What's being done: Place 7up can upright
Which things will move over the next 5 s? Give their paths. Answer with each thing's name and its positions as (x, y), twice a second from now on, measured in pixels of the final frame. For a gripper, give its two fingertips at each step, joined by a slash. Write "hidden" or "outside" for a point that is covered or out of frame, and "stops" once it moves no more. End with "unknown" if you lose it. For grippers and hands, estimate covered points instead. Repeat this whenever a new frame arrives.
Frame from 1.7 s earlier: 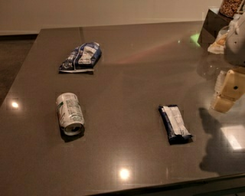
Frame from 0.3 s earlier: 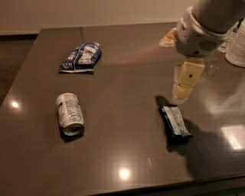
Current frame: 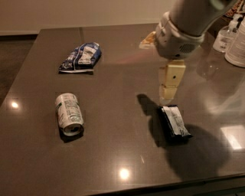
white and green 7up can: (70, 114) (70, 114) (70, 114) (70, 114) (70, 114) (70, 114) (70, 114) (70, 114) (70, 114) (70, 114) (77, 114)
robot gripper with yellow fingers: (140, 47)/(164, 104) (114, 52)/(149, 104) (87, 62)/(133, 108) (60, 76)/(116, 113) (44, 87)/(107, 115) (37, 95)/(104, 115) (38, 101)/(106, 113) (41, 108)/(109, 115) (42, 114)/(110, 117) (45, 118)/(108, 118) (60, 121)/(94, 121)

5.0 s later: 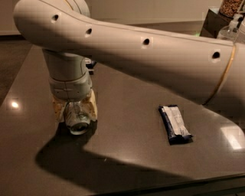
white and green 7up can: (77, 114) (76, 111) (76, 103) (77, 94) (78, 86) (80, 79) (80, 76) (80, 74) (80, 73) (79, 75) (78, 76)
robot gripper with yellow fingers: (60, 121)/(94, 121) (62, 117)/(91, 119) (64, 105)/(89, 112) (65, 89)/(87, 104) (68, 79)/(84, 96) (72, 72)/(79, 89) (73, 67)/(76, 84) (74, 64)/(74, 80) (75, 62)/(75, 78) (75, 64)/(74, 80) (75, 65)/(74, 82)

